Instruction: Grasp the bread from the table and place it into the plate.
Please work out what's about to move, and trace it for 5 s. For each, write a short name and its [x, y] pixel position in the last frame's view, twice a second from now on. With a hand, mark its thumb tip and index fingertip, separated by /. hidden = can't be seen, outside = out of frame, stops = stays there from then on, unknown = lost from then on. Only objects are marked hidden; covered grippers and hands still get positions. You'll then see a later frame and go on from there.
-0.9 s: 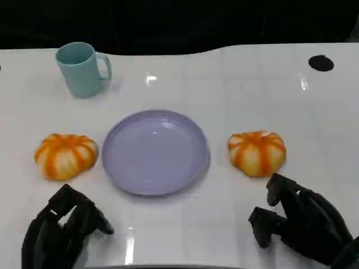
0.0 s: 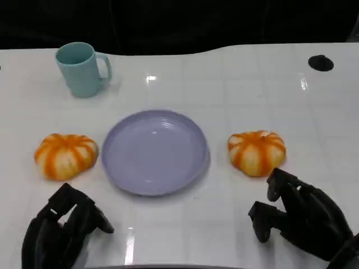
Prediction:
orange striped bread roll: [257, 153] [257, 153] [257, 153] [256, 153] [257, 153] [257, 153] [256, 153] [256, 153] [253, 150] [251, 145] [249, 135]
right robot hand: [263, 240]/[272, 200] [268, 208]/[262, 165] [274, 185]/[255, 138] [280, 199]/[252, 138] [273, 195]/[238, 137] [268, 191]/[233, 137] [265, 188]/[231, 139] [261, 186]/[228, 141] [251, 178]/[223, 140] [243, 172]/[221, 141] [237, 165]/[222, 138]

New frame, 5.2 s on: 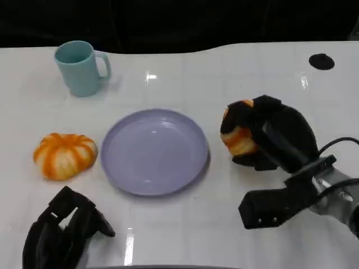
orange striped bread roll: [248, 128] [205, 109] [173, 119] [156, 136] [153, 145] [138, 172] stops
left robot hand: [113, 235]/[90, 211] [115, 235]/[91, 211] [116, 235]/[93, 210] [116, 235]/[93, 210] [116, 235]/[93, 210] [116, 234]/[93, 210] [116, 234]/[93, 210] [117, 235]/[94, 210] [120, 234]/[97, 209] stops
right robot hand: [233, 160]/[223, 132] [195, 139]/[181, 111] [168, 148]/[149, 124] [154, 163]/[131, 143] [151, 164]/[123, 138] [145, 158]/[114, 121] [157, 153]/[127, 113] [189, 154]/[163, 109] [231, 172]/[212, 134] [247, 212]/[252, 173] [268, 230]/[284, 190]

